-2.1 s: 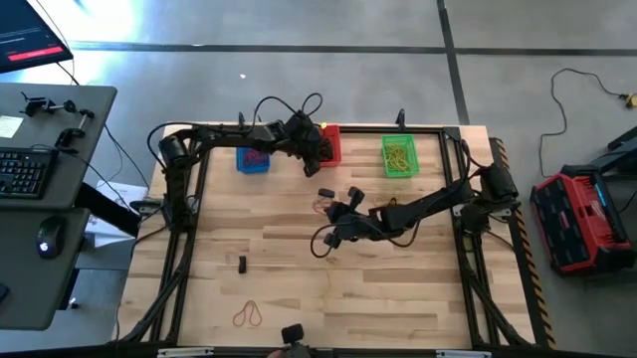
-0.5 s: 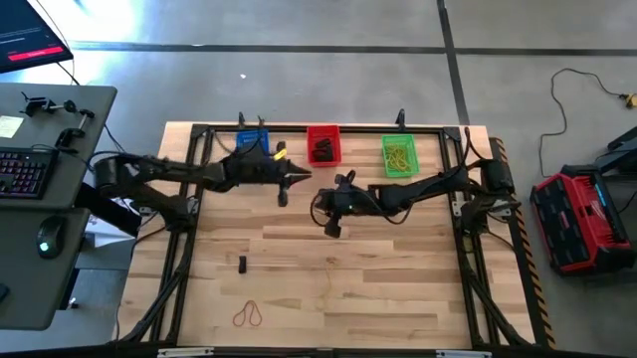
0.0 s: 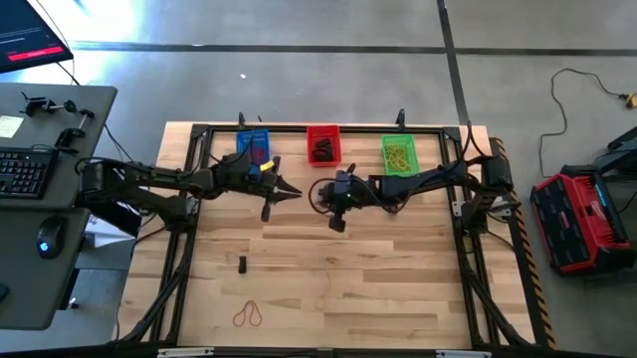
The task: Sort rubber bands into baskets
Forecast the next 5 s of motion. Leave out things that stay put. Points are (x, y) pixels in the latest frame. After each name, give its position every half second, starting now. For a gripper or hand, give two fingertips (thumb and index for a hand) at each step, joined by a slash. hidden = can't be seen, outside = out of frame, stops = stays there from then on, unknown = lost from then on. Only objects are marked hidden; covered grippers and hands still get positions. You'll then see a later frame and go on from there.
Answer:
robot's left gripper: (302, 193)/(301, 195) (303, 211)/(302, 214) (300, 228)/(300, 229) (297, 243)/(297, 243) (295, 251)/(295, 252) (295, 251)/(295, 252) (296, 249)/(296, 249) stops
robot's right gripper: (320, 204)/(320, 204) (325, 210)/(325, 210) (328, 238)/(328, 238) (331, 257)/(332, 251) (332, 262)/(334, 255) (334, 269)/(336, 262) (330, 276)/(333, 265) (327, 284)/(330, 272) (332, 284)/(334, 274) (334, 274)/(334, 273) (334, 269)/(334, 263)

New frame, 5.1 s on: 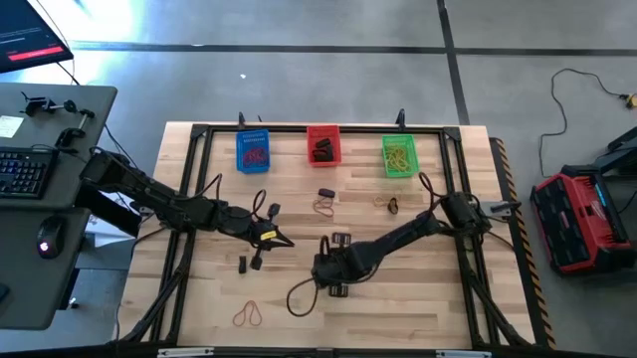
robot's left gripper: (294, 246)/(294, 246) (294, 246)/(293, 246) (296, 242)/(296, 242) (291, 226)/(291, 226) stops
robot's right gripper: (332, 267)/(333, 260) (333, 266)/(333, 265) (342, 236)/(342, 236) (365, 189)/(365, 189) (402, 144)/(402, 144) (404, 146)/(404, 146) (401, 147)/(401, 147) (398, 149)/(402, 147) (374, 158)/(378, 153) (339, 190)/(343, 181) (332, 201)/(335, 190)

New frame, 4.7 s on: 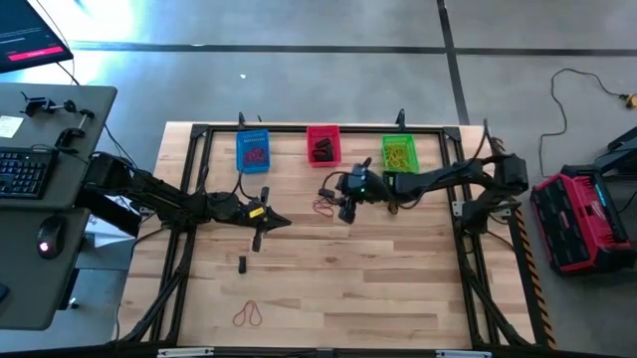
black rubber band: (326, 193) (326, 193) (326, 193) (326, 193) (324, 193) hidden hidden (322, 152) stops
robot's left gripper: (291, 224)/(291, 224) (291, 223)/(291, 223) (291, 223)/(291, 223) (291, 224)/(291, 224) (291, 224)/(291, 224) (291, 224)/(291, 224) (291, 224)/(291, 224) (291, 224)/(291, 224) (291, 223)/(291, 223) (291, 226)/(291, 226) (281, 256)/(281, 256)
robot's right gripper: (332, 199)/(336, 189) (330, 202)/(334, 192) (332, 197)/(335, 190) (332, 193)/(334, 188) (322, 180)/(322, 180) (323, 146)/(323, 146) (327, 143)/(327, 143) (330, 143)/(331, 142) (326, 142)/(330, 138) (318, 162)/(318, 161) (333, 183)/(333, 183)

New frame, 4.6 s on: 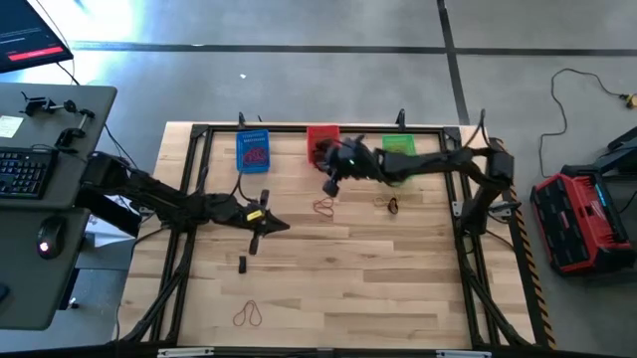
red rubber band: (248, 314) (248, 314) (248, 314) (248, 314) (248, 314) (248, 314) (248, 309) hidden hidden (259, 156) (258, 156)
robot's left gripper: (290, 228)/(290, 228) (279, 259)/(279, 259) (257, 289)/(257, 289) (245, 309)/(245, 314) (248, 307)/(249, 312) (243, 305)/(245, 309) (243, 304)/(243, 304) (256, 277)/(256, 277) (264, 228)/(264, 228) (261, 179)/(261, 179) (254, 145)/(254, 145)
robot's right gripper: (319, 165)/(319, 165) (334, 185)/(334, 185) (334, 190)/(334, 190) stops

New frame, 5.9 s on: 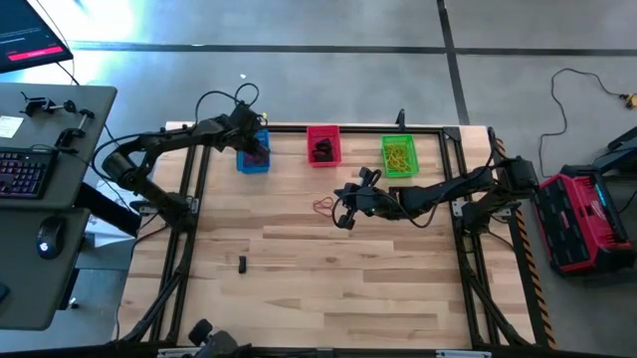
robot's left gripper: (255, 144)/(257, 145) (263, 141)/(268, 146) (279, 170)/(281, 177) (275, 222)/(275, 230) (245, 256)/(248, 263) (236, 264)/(243, 271) (239, 261)/(246, 269) (246, 267)/(246, 267) (244, 275)/(244, 277) (243, 272)/(243, 281) (242, 265)/(242, 275)
robot's right gripper: (335, 192)/(335, 192) (337, 195)/(337, 195) (337, 202)/(337, 202) (337, 202)/(337, 202) (337, 202)/(337, 202) (336, 205)/(336, 205) stops

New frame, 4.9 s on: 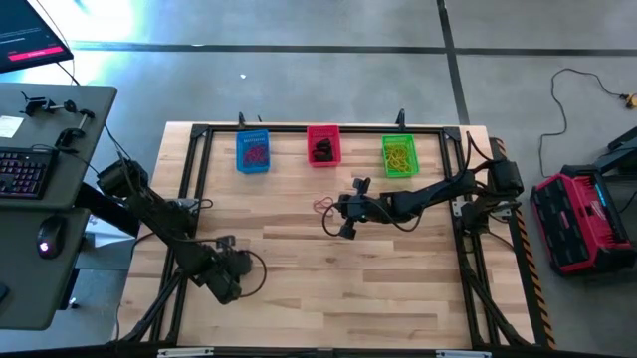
black rubber band: hidden hidden hidden (301, 199) (313, 170) hidden hidden hidden hidden hidden (323, 150)
hand on the left: outside outside outside outside outside outside (283, 343)/(278, 327) (281, 339)/(277, 323) (283, 337)/(279, 320) (285, 343)/(281, 329) (286, 354)/(283, 344)
robot's left gripper: (240, 265)/(241, 274) (242, 265)/(242, 273) (246, 266)/(246, 266) (282, 225)/(282, 225) (303, 172)/(303, 172) (314, 143)/(314, 143) (321, 140)/(321, 140) (319, 136)/(319, 136) (321, 132)/(322, 137) (319, 131)/(320, 137) (318, 143)/(319, 144)

